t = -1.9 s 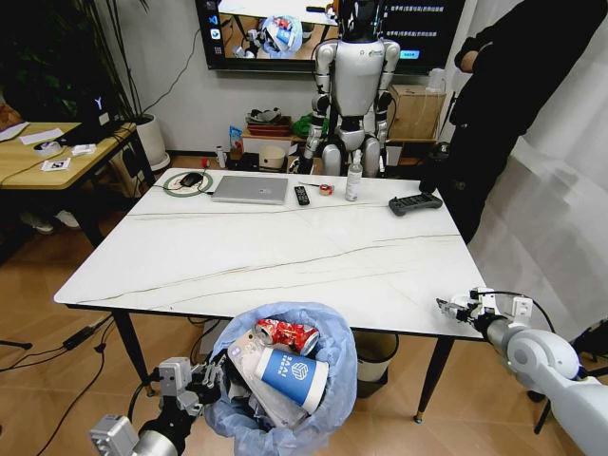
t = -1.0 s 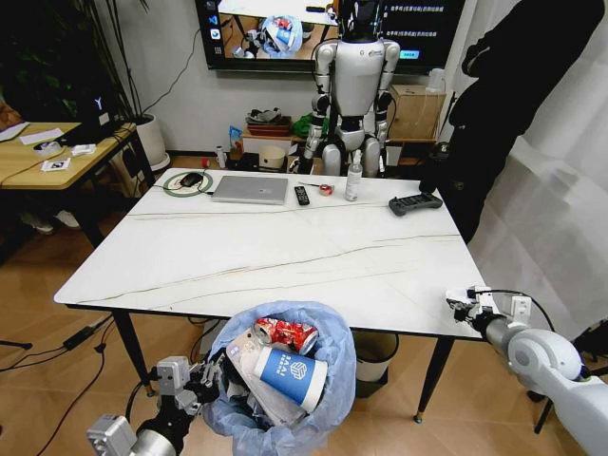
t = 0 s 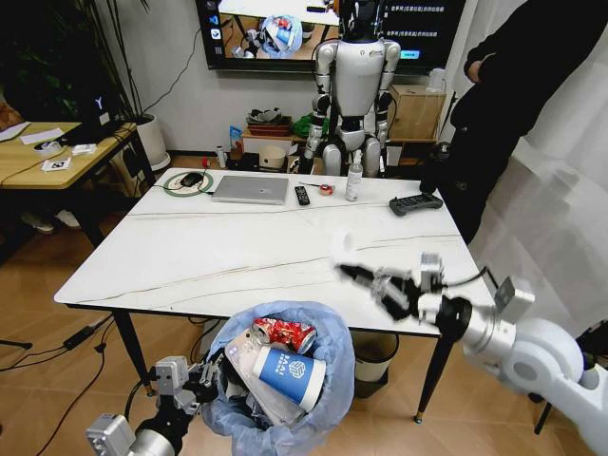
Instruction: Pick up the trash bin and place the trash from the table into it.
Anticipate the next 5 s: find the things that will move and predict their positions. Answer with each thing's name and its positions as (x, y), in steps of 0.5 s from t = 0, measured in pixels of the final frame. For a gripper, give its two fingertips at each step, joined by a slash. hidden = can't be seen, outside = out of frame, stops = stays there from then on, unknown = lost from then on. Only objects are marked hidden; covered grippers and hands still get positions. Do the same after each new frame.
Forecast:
white plastic cup lid: (341, 248) (317, 301) (308, 310) (290, 312) (257, 318) (234, 336) (228, 337) (232, 373) (240, 401) (243, 406) (245, 413)
blue and white paper cup: (290, 375) (290, 376) (293, 376) (294, 376) (290, 375) (288, 375) (288, 376) (289, 377) (290, 379) (290, 382) (291, 390)
crushed red soda can: (284, 334) (284, 335) (286, 335) (287, 335) (285, 333) (283, 333) (282, 334) (282, 335) (283, 337) (284, 339) (285, 348)
clear plastic package: (263, 379) (264, 379) (265, 380) (266, 380) (263, 378) (261, 377) (261, 379) (261, 380) (262, 382) (263, 383) (264, 391)
robot's right gripper: (350, 258)/(350, 258) (323, 322)/(323, 323) (316, 329)/(316, 329) (298, 330)/(298, 330) (267, 334)/(267, 334) (239, 357)/(239, 357) (232, 357)/(232, 357) (245, 339)/(243, 364) (300, 258)/(286, 295) (411, 232)/(386, 249) (487, 254)/(453, 266)

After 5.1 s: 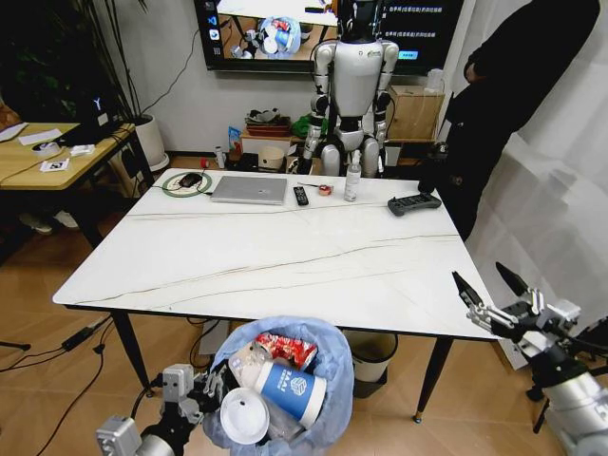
trash bin with blue liner: (278, 391) (276, 396) (275, 402) (273, 407) (267, 405) (265, 401) (264, 399) (264, 398) (263, 400) (257, 400) (250, 399)
white plastic cup lid: (245, 415) (243, 421) (241, 427) (239, 432) (235, 433) (233, 431) (233, 427) (234, 426) (234, 427) (228, 429) (223, 430)
blue and white paper cup: (291, 392) (289, 398) (287, 403) (285, 408) (280, 410) (278, 408) (277, 404) (276, 403) (276, 404) (270, 405) (263, 405)
crushed red soda can: (285, 350) (283, 356) (282, 362) (280, 368) (275, 368) (273, 365) (271, 363) (270, 363) (269, 364) (263, 365) (255, 366)
clear plastic package: (264, 393) (262, 399) (260, 404) (258, 409) (254, 410) (252, 407) (251, 404) (250, 403) (250, 404) (244, 405) (238, 405)
robot's left gripper: (226, 354)/(226, 354) (220, 367)/(220, 367) (219, 373)/(220, 373) (222, 372)/(222, 372) (218, 372)/(218, 372) (215, 371)/(215, 371) (214, 369)/(214, 369) (214, 367)/(214, 367) (215, 370)/(215, 370) (209, 372)/(209, 372) (199, 374)/(200, 374)
robot's right gripper: (494, 264)/(459, 275) (502, 268)/(466, 277) (505, 267)/(469, 277) (505, 267)/(469, 276) (504, 267)/(469, 276) (504, 267)/(469, 276) (505, 289)/(467, 291) (557, 322)/(510, 316) (568, 338)/(518, 331) stops

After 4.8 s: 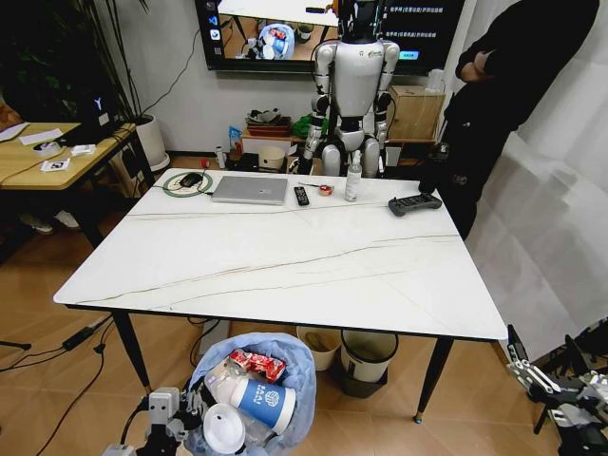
trash bin with blue liner: (251, 398) (249, 401) (251, 403) (254, 405) (256, 408) (258, 410) (258, 410) (259, 412) stops
white plastic cup lid: (223, 428) (222, 432) (225, 434) (228, 436) (230, 439) (232, 441) stops
blue and white paper cup: (264, 404) (262, 407) (264, 408) (266, 410) (268, 413) (270, 414) (270, 413) (270, 416) stops
crushed red soda can: (257, 365) (254, 369) (256, 371) (258, 373) (260, 376) (260, 379) (260, 378) (262, 380) stops
clear plastic package: (238, 404) (237, 408) (239, 410) (241, 412) (244, 414) (245, 417) (245, 416) (246, 418) stops
robot's left gripper: (202, 373)/(202, 373) (199, 376)/(199, 376) (203, 382)/(203, 382) (207, 383)/(207, 383) (207, 386)/(207, 386) (208, 389)/(208, 389) (208, 387)/(208, 387) (209, 391)/(209, 391) stops

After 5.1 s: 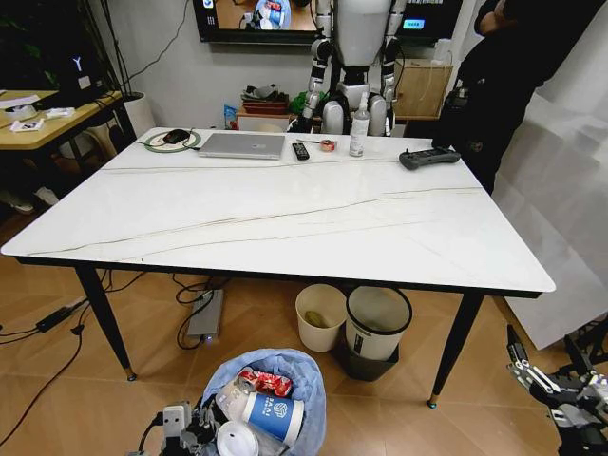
trash bin with blue liner: (262, 413) (258, 416) (256, 416) (256, 415) (256, 415) (256, 415) (256, 410) (257, 404) (258, 398) stops
white plastic cup lid: (237, 444) (234, 447) (233, 447) (233, 446) (232, 446) (232, 446) (232, 441) (233, 436) (234, 431) stops
blue and white paper cup: (274, 417) (269, 420) (268, 420) (267, 419) (267, 418) (267, 418) (268, 414) (269, 409) (270, 404) stops
crushed red soda can: (265, 382) (261, 386) (259, 386) (258, 385) (258, 384) (258, 384) (259, 380) (261, 375) (262, 370) stops
clear plastic package: (249, 420) (245, 423) (244, 423) (243, 422) (243, 421) (243, 421) (244, 417) (244, 412) (245, 408) stops
robot's left gripper: (212, 392)/(212, 392) (209, 396)/(209, 396) (207, 396)/(208, 396) (207, 396)/(207, 396) (207, 395)/(207, 395) (206, 395)/(207, 395) (207, 393)/(207, 393) (209, 379)/(209, 379) stops

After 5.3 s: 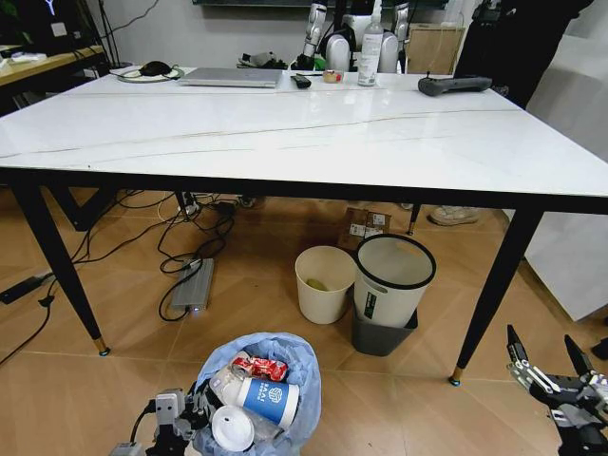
trash bin with blue liner: (257, 395) (253, 395) (250, 395) (247, 396) (245, 397) (243, 398) (243, 397) (240, 397) stops
white plastic cup lid: (233, 428) (229, 428) (228, 428) (226, 427) (223, 426) (221, 425) (222, 423) (218, 423) stops
blue and white paper cup: (269, 401) (265, 401) (263, 401) (260, 401) (256, 400) (253, 399) (253, 397) (248, 397) stops
crushed red soda can: (260, 368) (257, 368) (254, 368) (251, 368) (248, 369) (244, 370) (244, 369) stops
clear plastic package: (243, 405) (239, 405) (237, 405) (235, 404) (233, 404) (230, 403) stops
robot's left gripper: (206, 376)/(206, 376) (203, 377)/(203, 377) (200, 377)/(201, 376) (197, 382)/(197, 382) (194, 386)/(194, 386) (195, 383)/(195, 383) (196, 381)/(197, 381) (191, 379)/(204, 377) (180, 385)/(213, 379) (168, 382)/(206, 376) (127, 375)/(171, 368)

